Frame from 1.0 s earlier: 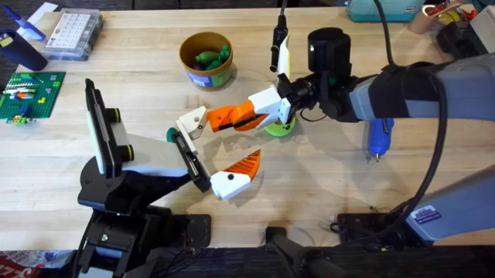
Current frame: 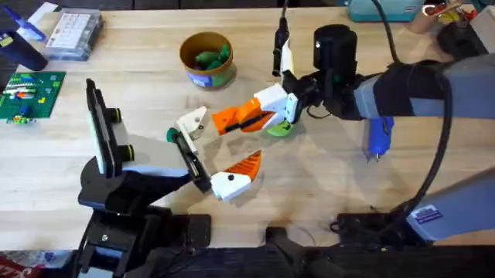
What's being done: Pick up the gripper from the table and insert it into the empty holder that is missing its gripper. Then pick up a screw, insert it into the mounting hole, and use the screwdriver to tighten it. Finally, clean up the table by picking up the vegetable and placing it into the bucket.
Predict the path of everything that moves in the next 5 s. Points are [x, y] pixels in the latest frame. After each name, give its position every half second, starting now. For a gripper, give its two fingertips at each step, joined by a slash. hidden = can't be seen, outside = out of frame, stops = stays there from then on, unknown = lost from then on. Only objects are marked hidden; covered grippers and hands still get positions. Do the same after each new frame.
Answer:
orange gripper finger piece: [235, 120] [230, 120] [225, 120] [223, 120] [221, 119] [216, 117] stops
left gripper: [207, 110]/[261, 150] [207, 110]/[261, 150] [206, 110]/[260, 149] [204, 109]/[259, 147] [205, 109]/[259, 148] [204, 108]/[259, 146] [214, 107]/[258, 143] [243, 107]/[258, 143] stops
right gripper: [235, 120]/[240, 128] [231, 121]/[236, 129] [227, 121]/[232, 130] [225, 122]/[230, 130] [223, 121]/[228, 129] [217, 118]/[222, 126] [209, 118]/[215, 126] [207, 120]/[212, 127] [207, 119]/[212, 126] [207, 119]/[212, 126] [201, 117]/[210, 129]

